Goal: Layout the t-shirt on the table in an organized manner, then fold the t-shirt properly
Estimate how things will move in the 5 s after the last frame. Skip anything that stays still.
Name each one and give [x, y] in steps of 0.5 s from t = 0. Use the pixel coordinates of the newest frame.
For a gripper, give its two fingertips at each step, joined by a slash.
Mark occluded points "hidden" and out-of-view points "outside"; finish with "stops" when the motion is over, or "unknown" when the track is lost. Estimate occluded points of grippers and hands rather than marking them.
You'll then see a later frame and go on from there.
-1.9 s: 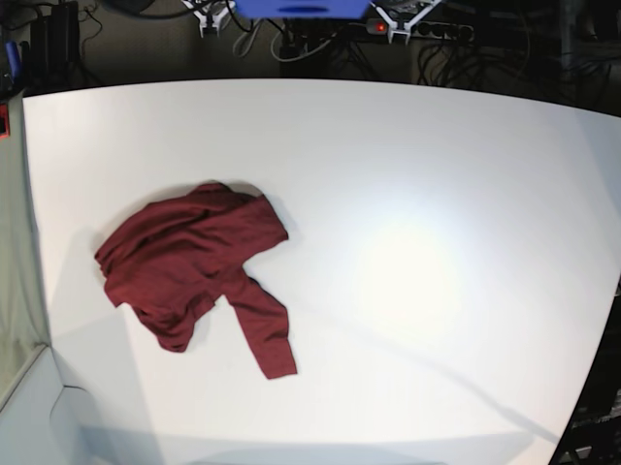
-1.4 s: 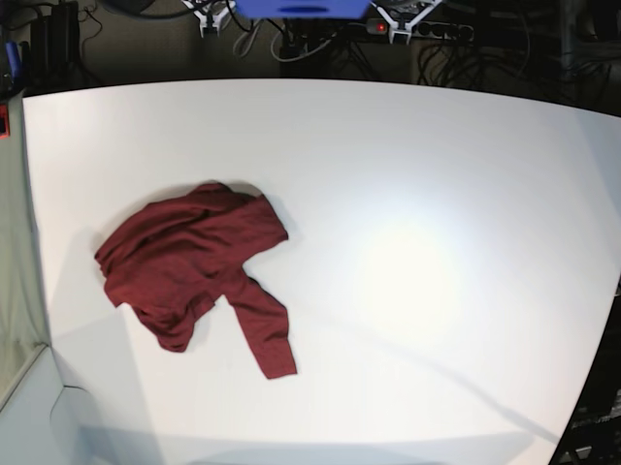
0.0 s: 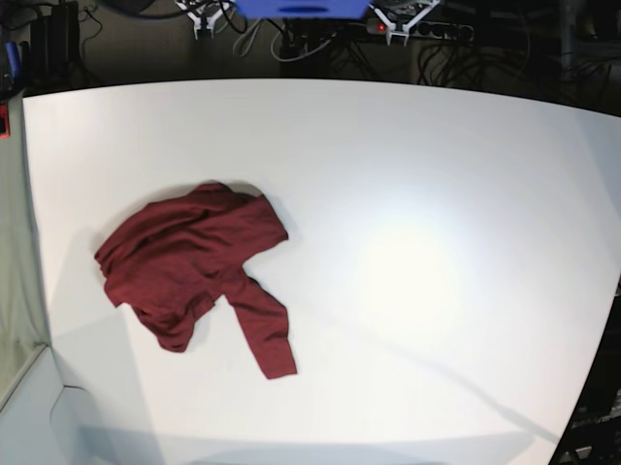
dark red t-shirt: [194, 264] [194, 264] [194, 264] [194, 264] [194, 264] [194, 264] [194, 264] [194, 264] [194, 264] [194, 264] [239, 280]
robot's left gripper: [387, 7]/[387, 7] [387, 7]/[387, 7] [387, 7]/[387, 7] outside [416, 7]/[416, 7] [414, 72]/[413, 72] [407, 109]/[407, 109] [391, 177]/[358, 175] [324, 243]/[292, 240] [287, 232]/[257, 225] [272, 262]/[269, 262]
robot's right gripper: outside outside outside outside outside [156, 57]/[154, 58] [188, 112]/[187, 112] [221, 143]/[189, 147] [216, 143]/[184, 149] [214, 149]/[182, 155] [213, 153]/[181, 158]

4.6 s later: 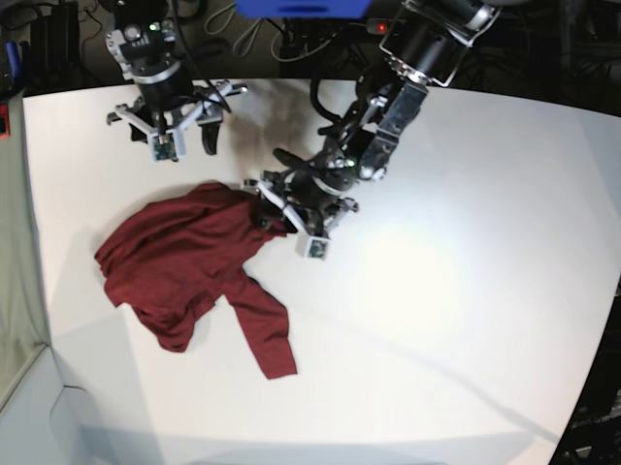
dark red t-shirt: [194, 264] [251, 284] [304, 297] [335, 281] [337, 276] [337, 276] [337, 276] [340, 278] [352, 315] [372, 375] [394, 398]
robot's left gripper: [284, 231]/[257, 225] [293, 299]/[290, 299] [435, 364]/[432, 365] [465, 211]/[462, 211] [464, 203]/[461, 203] [464, 201]/[462, 202] [463, 200]/[460, 201] [462, 201]/[460, 201] [505, 296]/[502, 296] [539, 434]/[536, 435] outside
robot's right gripper: [213, 154]/[181, 159] [212, 155]/[180, 160] [192, 162]/[160, 167] [197, 196]/[164, 199] [262, 233]/[229, 242] [312, 278]/[284, 294] [337, 294]/[311, 311] [326, 287]/[322, 290] [312, 381]/[307, 383] outside outside

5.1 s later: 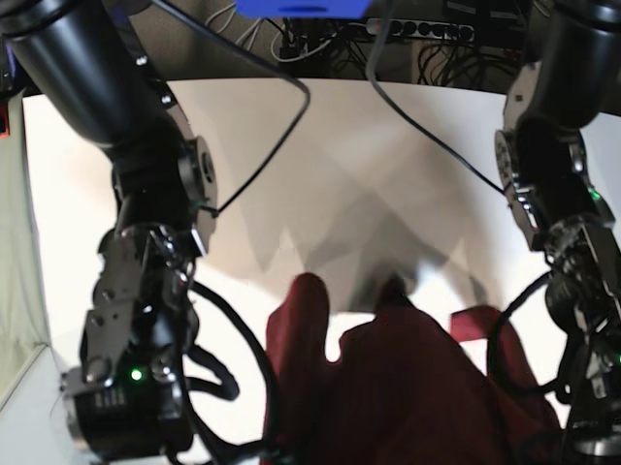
dark red t-shirt: [398, 402] [385, 374] [360, 366] [355, 378] [338, 382] [281, 369] [234, 351] [213, 325] [224, 310] [236, 311] [259, 308]
robot's left gripper: outside outside outside outside outside outside outside outside/[166, 458] [188, 461]/[154, 426] [290, 366]/[258, 339] [318, 315]/[288, 292]
robot's right gripper: outside outside outside outside outside [161, 445]/[154, 443] [94, 367]/[88, 364] [62, 310]/[57, 307] [65, 301]/[43, 288] [94, 288]/[70, 277] [111, 283]/[88, 274]

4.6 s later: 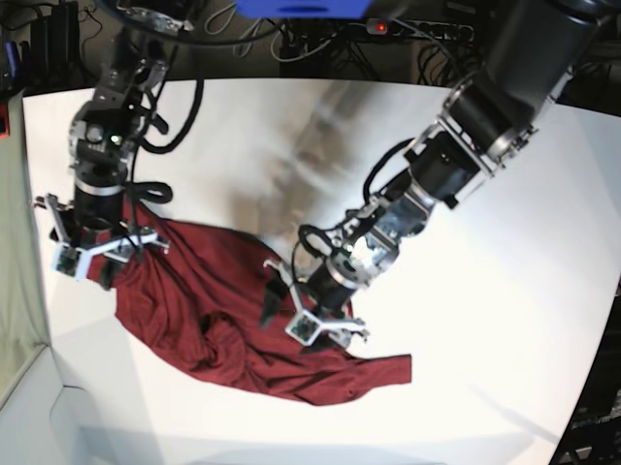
dark red t-shirt: [238, 312] [264, 308] [291, 303] [306, 302] [318, 302] stops
robot's left gripper: [297, 351]/[265, 326] [328, 315]/[297, 292] [419, 319]/[388, 298] [514, 323]/[478, 313] [473, 311]/[436, 301] [473, 303]/[436, 292] [509, 295]/[472, 290] [509, 291]/[472, 287] [542, 317]/[505, 321] [533, 328]/[497, 333] [508, 352]/[472, 358]
robot's right gripper: [105, 287]/[82, 278] [111, 286]/[88, 277] [145, 295]/[121, 289] [219, 275]/[194, 274] [244, 317]/[220, 317] [185, 334]/[164, 330] [193, 319]/[173, 316] [201, 313]/[181, 311] [208, 335]/[187, 333] [223, 318]/[203, 317] [217, 321]/[197, 319]

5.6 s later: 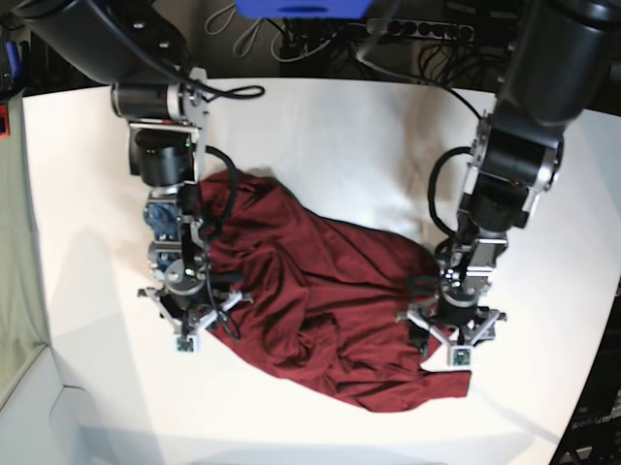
dark red t-shirt: [320, 300] [320, 300] [335, 273] [351, 237] [367, 201] [368, 201] [368, 201] [367, 205] [358, 220] [349, 235] [369, 250]
robot's left gripper: [456, 356]/[421, 356] [458, 319]/[423, 318] [483, 288]/[449, 287] [516, 217]/[482, 217] [552, 202]/[516, 203] [559, 239]/[525, 246] [527, 252]/[493, 256] [522, 259]/[498, 261] [516, 271]/[513, 271] [534, 323]/[531, 323] [565, 361]/[562, 362]
robot's right gripper: [213, 328]/[193, 326] [214, 315]/[194, 313] [198, 275]/[177, 273] [188, 236]/[166, 235] [177, 243]/[154, 240] [178, 249]/[155, 247] [193, 260]/[171, 259] [214, 239]/[193, 240] [209, 252]/[207, 252] [185, 334]/[183, 334] [153, 379]/[151, 379]

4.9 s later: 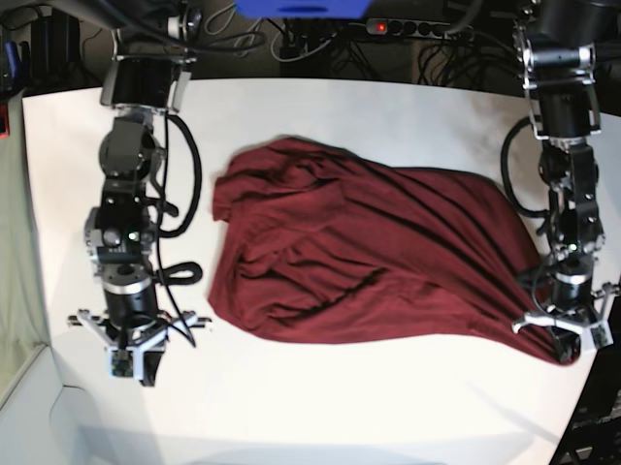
dark red t-shirt: [369, 250] [370, 250] [371, 250] [371, 250] [369, 255] [366, 276] [365, 316] [374, 339] [378, 358] [378, 368] [380, 331]
robot's left gripper: [563, 355]/[560, 356] [550, 336]/[547, 337] [541, 319]/[538, 320] [538, 293]/[535, 294] [538, 300]/[536, 301] [552, 385]/[550, 386] [581, 411]/[579, 413] outside outside outside outside
robot's right gripper: [148, 384]/[146, 384] [215, 327]/[199, 329] [246, 322]/[218, 326] [231, 312]/[204, 313] [221, 310]/[219, 310] [193, 387]/[191, 387] [155, 444]/[152, 443] outside outside outside outside

